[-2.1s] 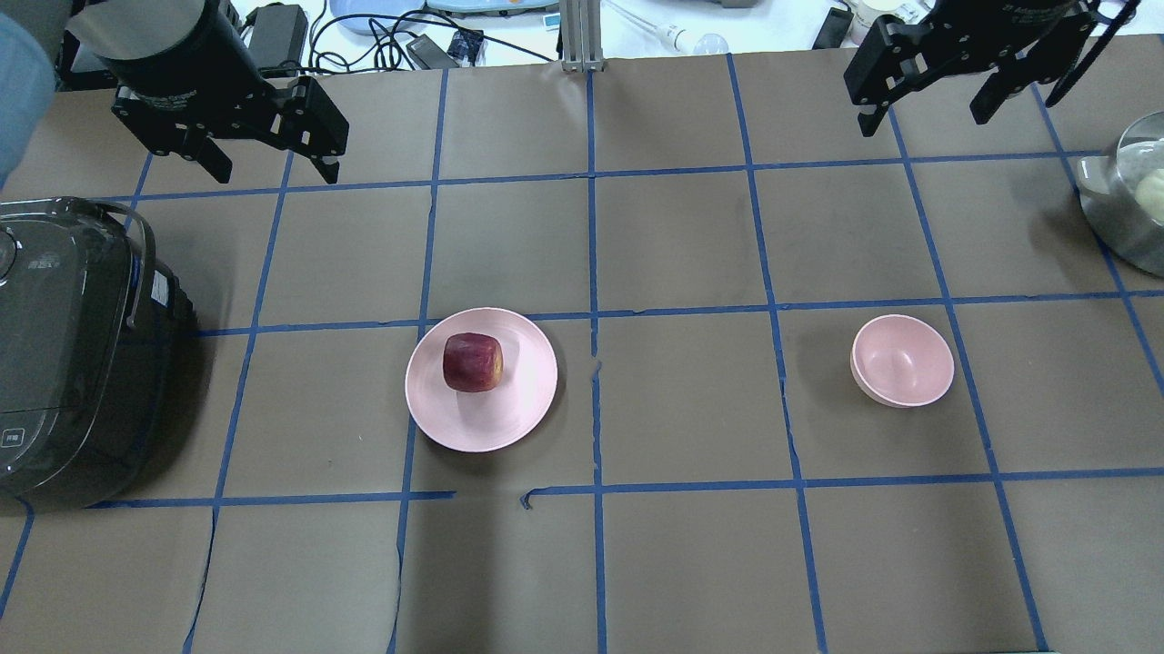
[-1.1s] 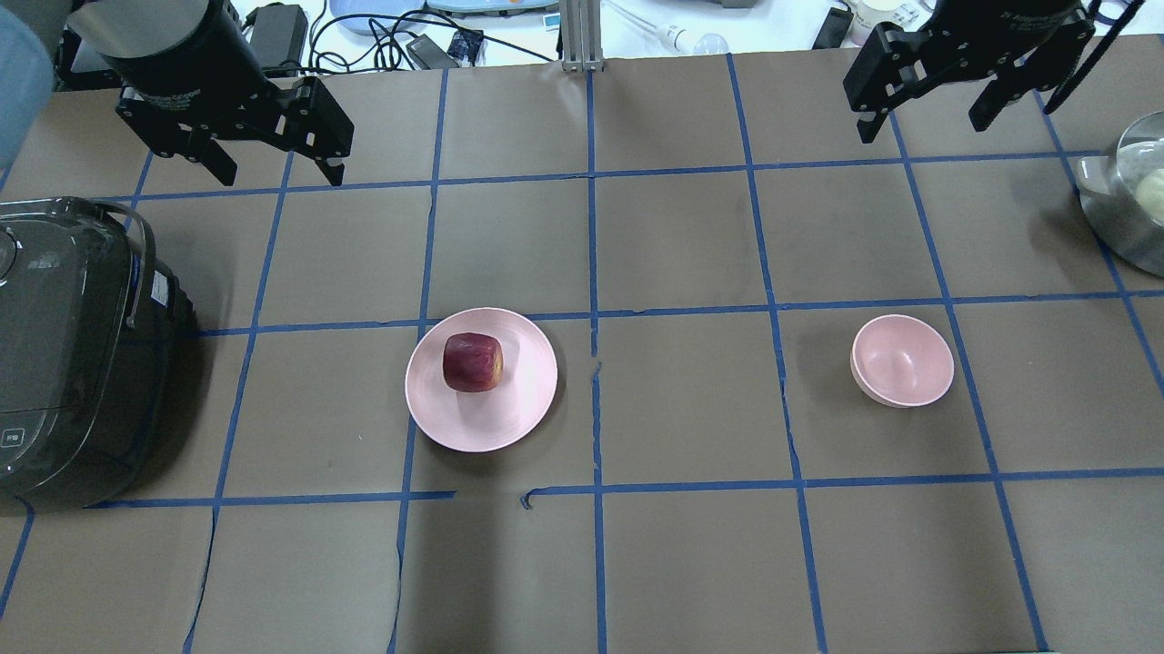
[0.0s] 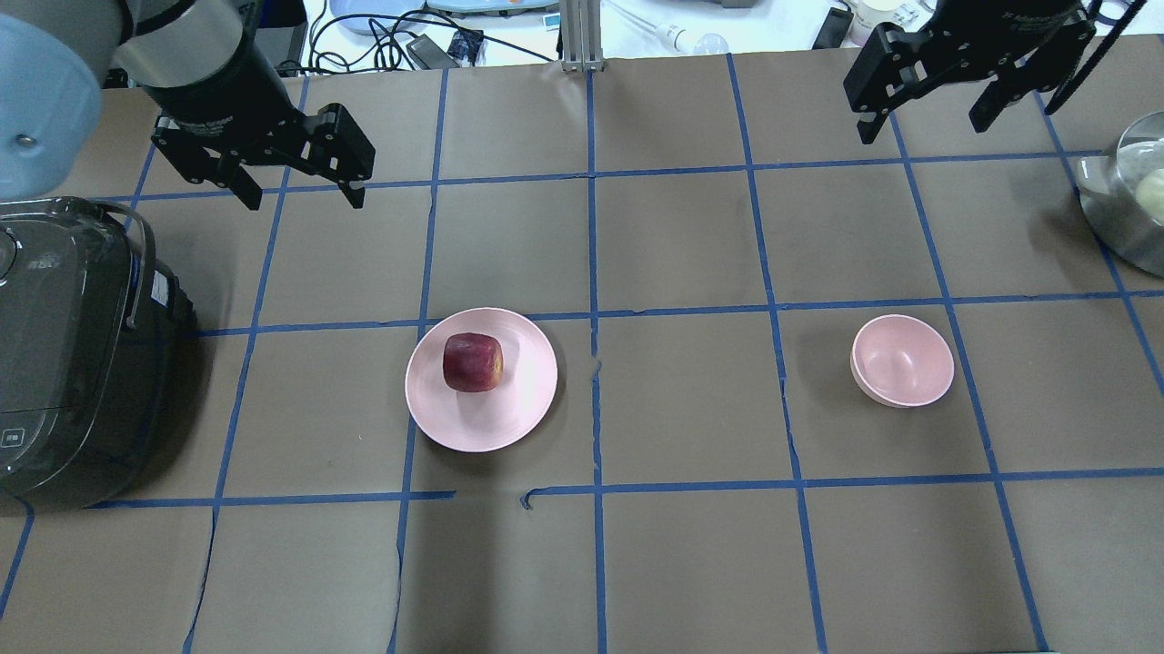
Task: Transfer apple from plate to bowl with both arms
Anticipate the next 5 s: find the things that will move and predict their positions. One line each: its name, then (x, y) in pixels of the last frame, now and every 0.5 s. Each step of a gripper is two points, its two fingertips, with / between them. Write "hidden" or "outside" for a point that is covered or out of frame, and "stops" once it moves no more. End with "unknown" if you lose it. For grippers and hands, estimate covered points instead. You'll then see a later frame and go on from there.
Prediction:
red apple: (473, 362) (473, 362) (473, 362) (472, 362) (470, 363) (468, 363) (478, 324) (488, 286) (498, 265) (492, 260) (487, 260)
small pink bowl: (902, 360) (902, 360) (902, 360) (902, 360) (902, 360) (902, 360) (904, 361) (906, 363) (911, 369) (869, 345) (788, 337)
robot's left gripper: (263, 203)/(357, 201) (328, 244)/(412, 241) (397, 319)/(469, 319) (436, 345)/(501, 344) (434, 359)/(498, 360) (447, 365)/(495, 366) (440, 299)/(492, 298) (460, 273)/(516, 271) (478, 269)/(534, 265) (466, 262)/(523, 259) (467, 263)/(523, 259)
robot's right gripper: (867, 134)/(972, 124) (867, 134)/(971, 124) (867, 134)/(971, 124) (874, 143)/(975, 134) (902, 235)/(987, 235) (904, 317)/(977, 317) (889, 367)/(959, 367) (913, 370)/(969, 371) (950, 373)/(954, 373) (916, 346)/(919, 346) (825, 337)/(829, 338)

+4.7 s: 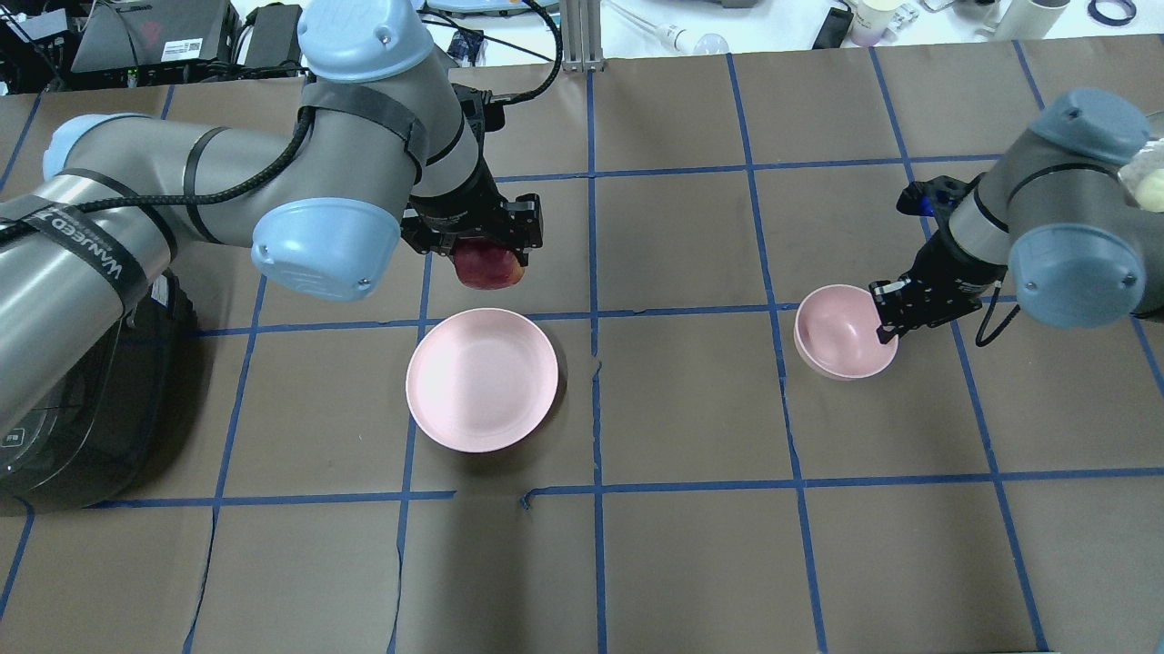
red apple: (487, 260) (487, 260) (510, 265) (536, 271) (562, 277) (607, 285) (676, 335) (690, 350) (695, 356) (706, 366) (702, 368)
small pink bowl: (846, 331) (746, 342) (726, 349) (716, 356) (705, 362) stops
robot's left gripper: (465, 262)/(521, 259) (465, 262)/(522, 259) (466, 266)/(522, 263) (478, 271)/(533, 266) (528, 283)/(584, 271) (614, 303)/(666, 283) (658, 346)/(708, 325) (664, 359)/(713, 339) (671, 364)/(718, 344) (670, 361)/(731, 335) (660, 315)/(729, 290)
robot's right gripper: (884, 335)/(887, 336) (783, 346)/(786, 346) (748, 361)/(751, 362) (734, 353)/(773, 354) (775, 263)/(851, 261) (821, 173)/(916, 168) (833, 147)/(936, 141) (816, 141)/(918, 138) (823, 126)/(927, 123) stops

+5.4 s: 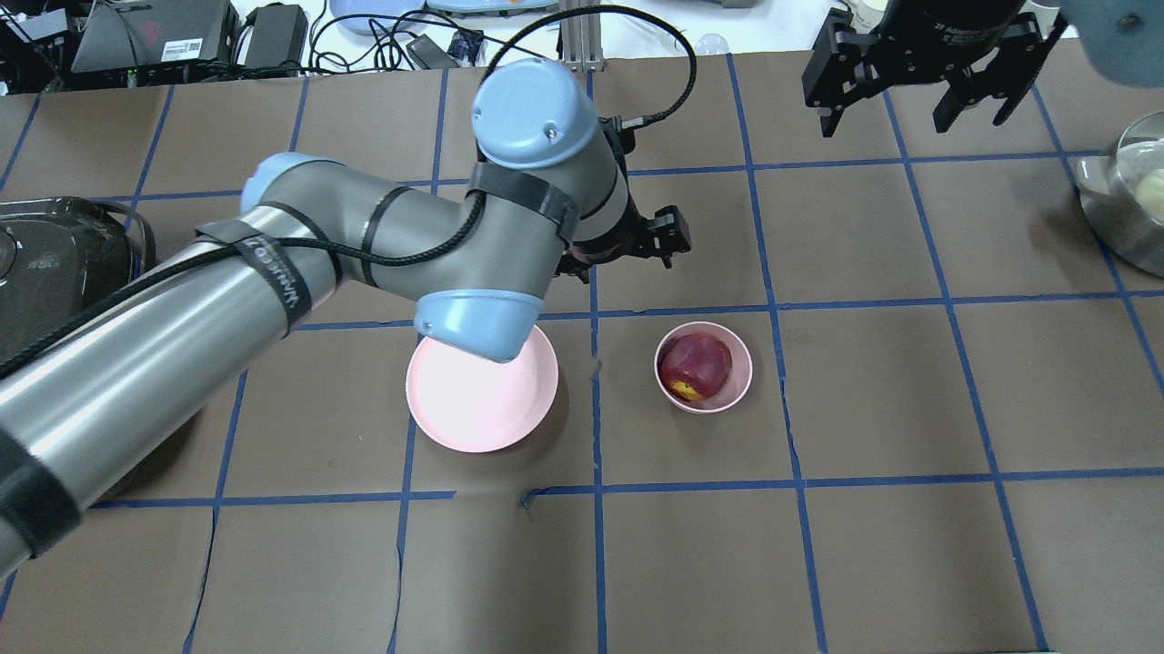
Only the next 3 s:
robot's left gripper: (587, 274)/(662, 259) (410, 237)/(497, 226) (254, 204)/(349, 182) (218, 208)/(318, 190) (226, 212)/(326, 195) stops

